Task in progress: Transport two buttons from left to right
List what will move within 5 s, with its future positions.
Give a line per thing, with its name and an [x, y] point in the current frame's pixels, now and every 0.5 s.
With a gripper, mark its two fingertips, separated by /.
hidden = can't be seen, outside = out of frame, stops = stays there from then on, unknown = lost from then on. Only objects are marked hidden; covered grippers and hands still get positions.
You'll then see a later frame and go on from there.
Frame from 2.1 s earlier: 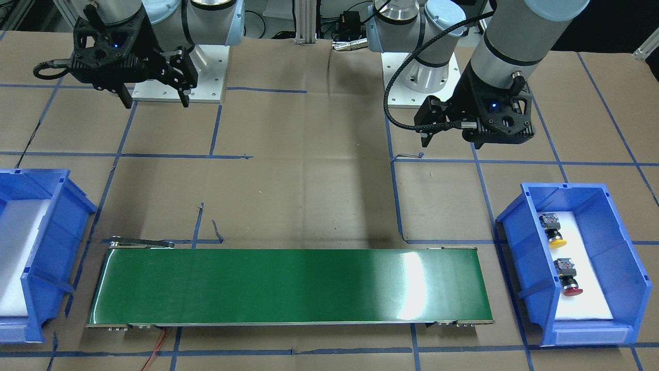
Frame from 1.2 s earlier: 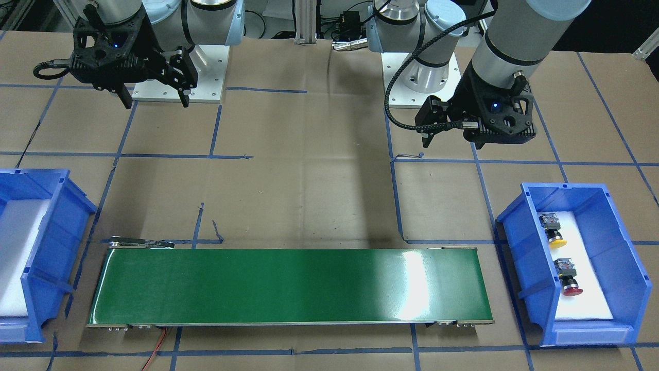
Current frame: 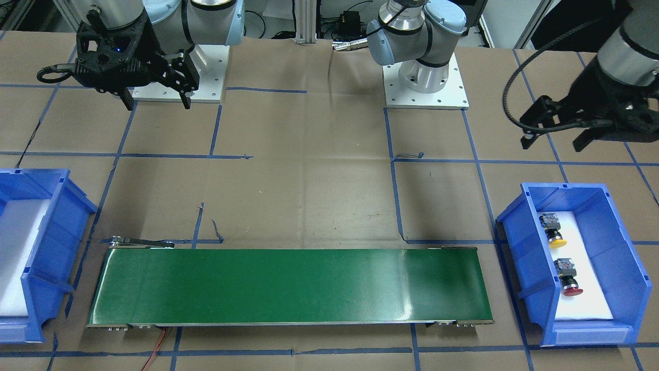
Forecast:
robot's left gripper: [573, 148]/[525, 146] [635, 140]/[592, 136] [636, 158]/[595, 155] [616, 186]/[577, 184] [599, 208]/[562, 206] [582, 224]/[546, 223] [575, 231]/[539, 228] [572, 234]/[537, 232] [568, 234]/[536, 232] [561, 233]/[541, 232] [561, 232]/[546, 232]

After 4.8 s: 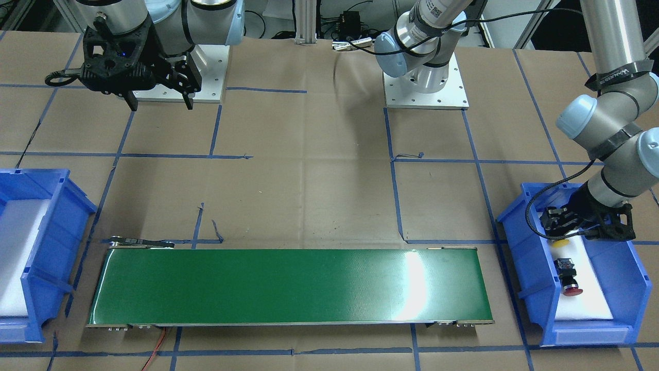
yellow push button: [555, 230] [585, 215] [614, 199] [604, 203] [522, 238] [466, 264] [437, 277] [435, 279] [432, 282] [424, 281] [414, 281]
robot's left gripper: [559, 233]/[544, 232] [574, 225]/[559, 224] [627, 193]/[609, 192] [615, 205]/[595, 203] [525, 236]/[504, 234] [474, 260]/[455, 258] [448, 273]/[430, 271] [444, 278]/[427, 276] [454, 281]/[424, 278] [475, 265]/[429, 262] [497, 212]/[447, 209]

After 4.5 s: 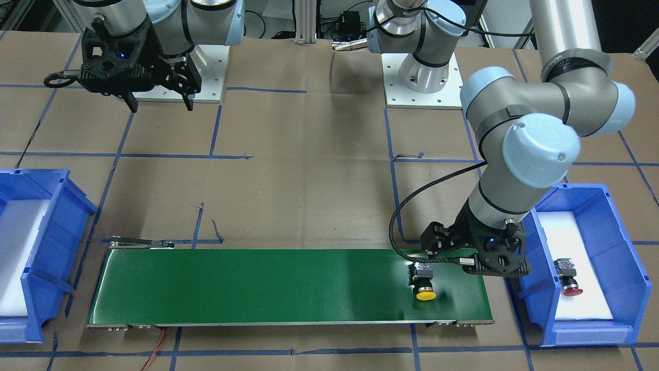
yellow push button: [423, 281] [413, 281] [404, 281] [394, 280] [384, 280] [375, 280] [366, 280] [357, 280] [347, 280] [338, 280] [328, 280]
robot's left gripper: [477, 261]/[431, 258] [499, 208]/[448, 204] [544, 192]/[492, 189] [622, 193]/[573, 193] [646, 205]/[600, 206] [629, 241]/[587, 241] [611, 261]/[572, 261] [601, 271]/[564, 271] [593, 277]/[557, 277] [589, 280]/[553, 280] [579, 282]/[560, 282]

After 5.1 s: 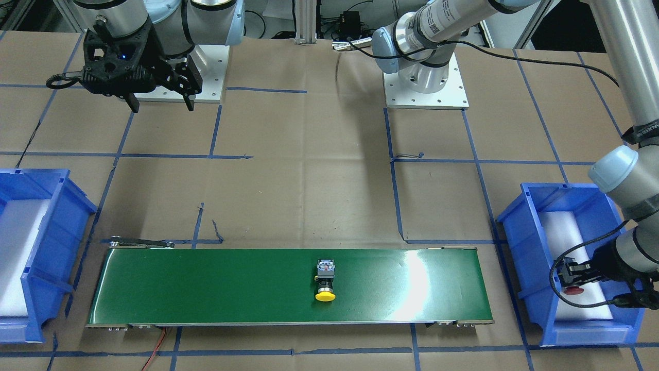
yellow push button: [325, 280] [315, 280] [304, 280] [293, 280] [282, 280] [271, 280] [260, 280] [248, 281] [237, 281] [225, 281] [214, 282]
red push button: [569, 276] [575, 259] [581, 241] [584, 226] [541, 242] [498, 259] [460, 274] [452, 277] [444, 280] [435, 282] [425, 282]
robot's left gripper: [576, 282]/[563, 282] [595, 264]/[581, 265] [618, 224]/[602, 224] [588, 229]/[571, 230] [517, 238]/[500, 239] [480, 254]/[464, 255] [467, 278]/[452, 279] [458, 286]/[444, 287] [458, 285]/[442, 287] [481, 280]/[438, 284] [498, 239]/[452, 242]
robot's right gripper: [190, 110]/[140, 111] [190, 110]/[140, 111] [191, 112]/[141, 113] [189, 119]/[137, 121] [191, 171]/[141, 173] [192, 216]/[143, 217] [203, 246]/[157, 245] [220, 250]/[177, 251] [222, 267]/[180, 268] [223, 272]/[182, 269] [226, 273]/[186, 270]

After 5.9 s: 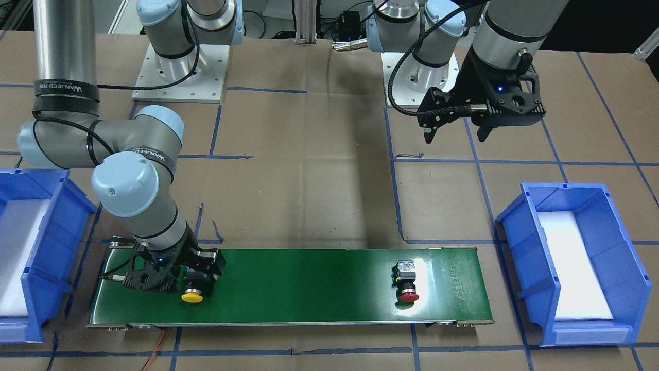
yellow push button: [195, 282] [160, 277] [126, 271] hidden hidden hidden hidden [26, 227] stops
red push button: [407, 281] [396, 281] [385, 281] [374, 282] [362, 282] [351, 282] [339, 282] [328, 282] [317, 282] [305, 282] [294, 282]
robot's right gripper: [214, 277]/[180, 272] [207, 269]/[189, 268] [168, 264]/[147, 263] [34, 236]/[9, 235] outside [7, 202]/outside [23, 218]/[3, 221] [39, 221]/[20, 224] [47, 221]/[20, 225] [25, 222]/outside outside

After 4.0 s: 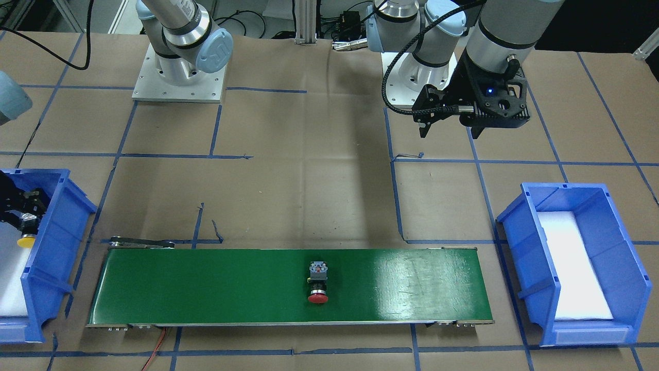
red push button: [318, 282] [306, 282] [295, 282] [283, 282] [272, 282] [261, 282] [250, 283] [239, 283] [227, 284] [216, 284] [206, 284]
robot's right gripper: [46, 221]/[21, 225] [29, 222]/outside outside outside [86, 222]/[34, 225] [158, 221]/[107, 221] [205, 242]/[155, 242] [223, 266]/[176, 266] [226, 279]/[181, 277] [231, 282]/[188, 279] [231, 282]/[190, 279]

